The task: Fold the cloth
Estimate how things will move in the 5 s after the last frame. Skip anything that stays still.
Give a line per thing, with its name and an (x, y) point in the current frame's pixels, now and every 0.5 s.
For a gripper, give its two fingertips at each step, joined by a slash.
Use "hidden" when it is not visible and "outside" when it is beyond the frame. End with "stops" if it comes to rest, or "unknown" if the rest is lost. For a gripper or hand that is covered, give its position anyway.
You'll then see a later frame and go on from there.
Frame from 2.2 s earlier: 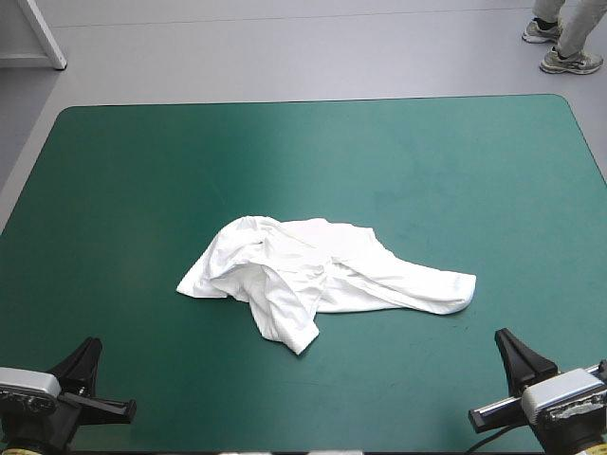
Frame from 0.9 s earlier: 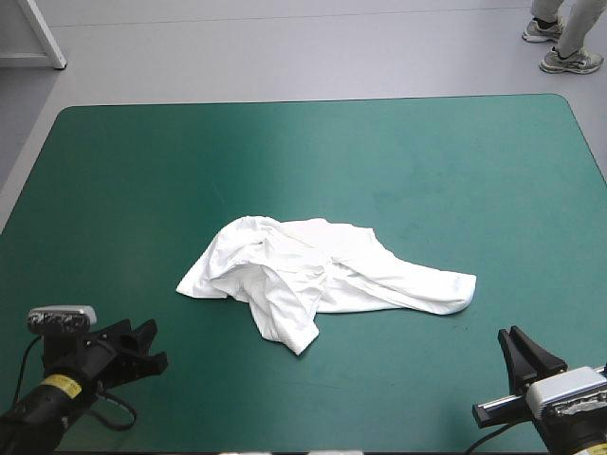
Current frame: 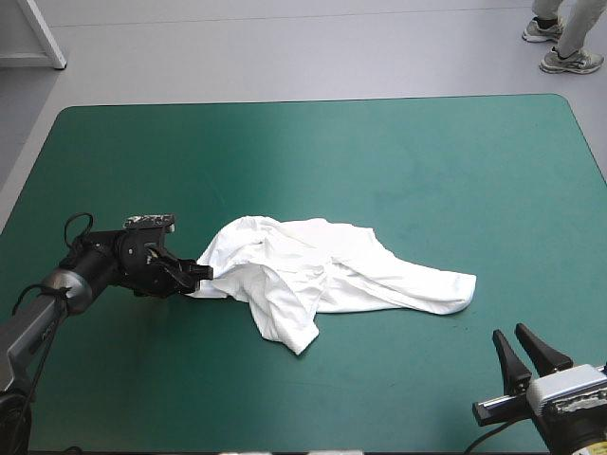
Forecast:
white t-shirt: (312, 273) (312, 273) (312, 273) (312, 273) (313, 272) (313, 272) (313, 268) (316, 226) (335, 153) (345, 233) (341, 234)
left gripper: (185, 268)/(181, 293) (188, 271)/(183, 290) (191, 274)/(186, 287) (191, 276)/(187, 286) (197, 279)/(194, 285) (198, 280)/(195, 285) (198, 265)/(195, 271) (194, 200)/(193, 207) outside outside outside
right gripper: (496, 331)/(519, 324) (498, 328)/(520, 322) (500, 324)/(522, 320) (472, 300)/(480, 277) (471, 296)/(473, 265) (469, 290)/(468, 270) (465, 267)/(465, 258) (464, 187)/(465, 180) outside outside outside

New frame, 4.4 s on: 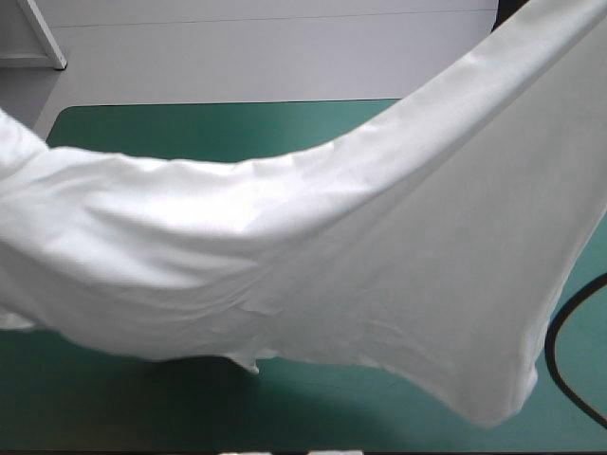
white t-shirt: (346, 232) (341, 234) (337, 235) (332, 237) (337, 255) (337, 255) (337, 255) (337, 255) (337, 255) (340, 257) (360, 268)
left gripper: outside outside outside (191, 76)/(191, 82) (207, 137)/(202, 145) (180, 91)/(183, 107) (111, 70)/(132, 80) (53, 89)/(85, 94) (107, 185)/(131, 191) (110, 208)/(134, 212) (116, 211)/(140, 216)
right gripper: outside outside outside (461, 96)/(461, 89) (459, 129)/(459, 117) (452, 97)/(451, 75) (372, 148)/(377, 130) (270, 262)/(285, 249) (278, 351)/(300, 351) (296, 357)/(312, 358) (368, 362)/(380, 362)

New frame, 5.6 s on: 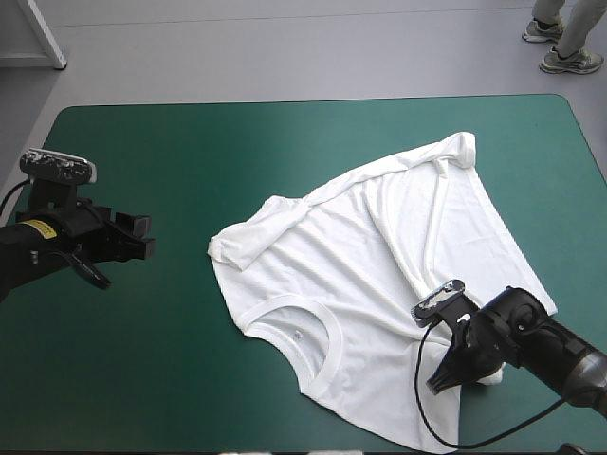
white t-shirt: (384, 281) (384, 281) (384, 281) (384, 281) (384, 281) (383, 281) (378, 280) (377, 280) (377, 280) (379, 274) (383, 268)
left gripper: (122, 214)/(148, 220) (155, 244)/(171, 257) (189, 269)/(194, 291) (221, 289)/(217, 319) (238, 287)/(233, 310) (234, 295)/(231, 304) (220, 294)/(217, 301) (217, 293)/(214, 300) (217, 294)/(214, 301) (220, 278)/(217, 285) (223, 259)/(220, 265)
right gripper: (455, 370)/(462, 368) (442, 346)/(450, 334) (428, 312)/(435, 292) (416, 284)/(423, 256) (418, 288)/(426, 259) (421, 323)/(430, 295) (419, 376)/(428, 354) (380, 417)/(404, 417) (358, 422)/(384, 431) (356, 394)/(375, 400) (357, 360)/(367, 363)

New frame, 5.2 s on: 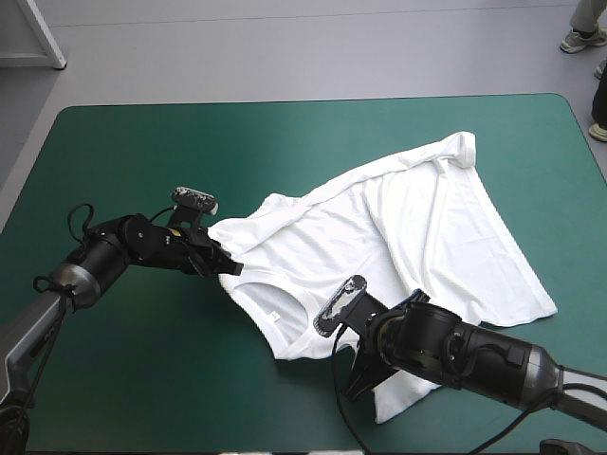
white t-shirt: (384, 265) (384, 255) (384, 244) (346, 212) (303, 181) (286, 177) (295, 178) (313, 202) (318, 235) (318, 258) (318, 262)
left gripper: (224, 252)/(221, 259) (221, 218)/(218, 225) (218, 184)/(216, 190) (183, 106)/(184, 115) (140, 49)/(142, 62) outside outside (163, 19)/(162, 27) (194, 70)/(192, 77) (224, 119)/(216, 134) (210, 126)/(211, 145)
right gripper: (358, 349)/(364, 351) (363, 309)/(369, 308) (368, 268)/(374, 266) (413, 179)/(419, 172) (465, 105)/(472, 96) outside outside (432, 38)/(436, 31) (415, 84)/(418, 77) (401, 127)/(401, 112) (420, 117)/(423, 95)

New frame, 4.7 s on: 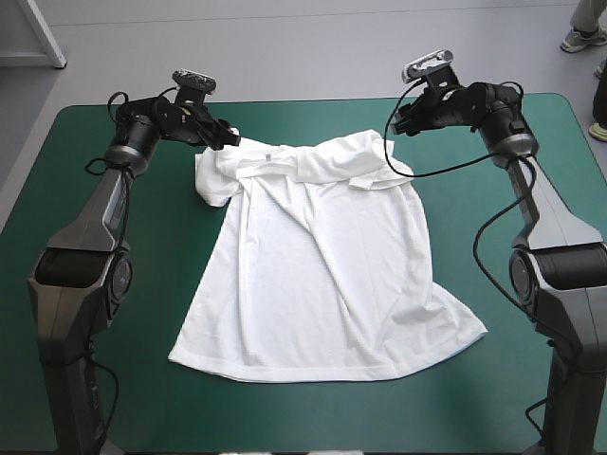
white t-shirt: (318, 262) (318, 262) (318, 262) (318, 262) (318, 262) (318, 262) (318, 262) (318, 262) (318, 262) (318, 262) (316, 246)
left gripper: (228, 124)/(215, 146) (201, 132)/(209, 150) (172, 234)/(191, 248) (176, 272)/(186, 291) (180, 309)/(180, 333) (183, 338)/(177, 364) (184, 345)/(179, 360) (184, 350)/(180, 357) (184, 350)/(180, 357) (184, 349)/(181, 357) (182, 307)/(178, 315)
right gripper: (400, 131)/(400, 110) (429, 116)/(433, 94) (454, 219)/(454, 193) (455, 248)/(457, 223) (456, 278)/(461, 253) (460, 303)/(466, 278) (469, 315)/(476, 292) (475, 325)/(481, 303) (469, 330)/(474, 309) (464, 332)/(466, 315) (466, 288)/(465, 280)

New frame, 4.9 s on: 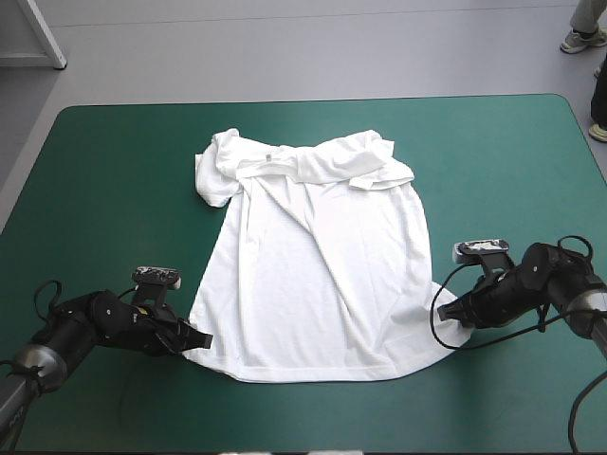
white t-shirt: (318, 262) (309, 164) (302, 136) (301, 174) (308, 184) (299, 83) (303, 67) (307, 152) (311, 212) (316, 242) (318, 252)
left gripper: (188, 344)/(184, 352) (151, 119)/(151, 128) outside outside outside outside (129, 2)/(128, 10) (139, 158)/(138, 166) (147, 267)/(145, 276) (150, 341)/(148, 350) (143, 355)/(141, 363)
right gripper: (462, 322)/(461, 315) (487, 113)/(488, 104) outside outside outside outside (466, 9)/(469, 2) (461, 163)/(463, 154) (467, 297)/(469, 289) (478, 350)/(480, 342) (479, 372)/(481, 364)

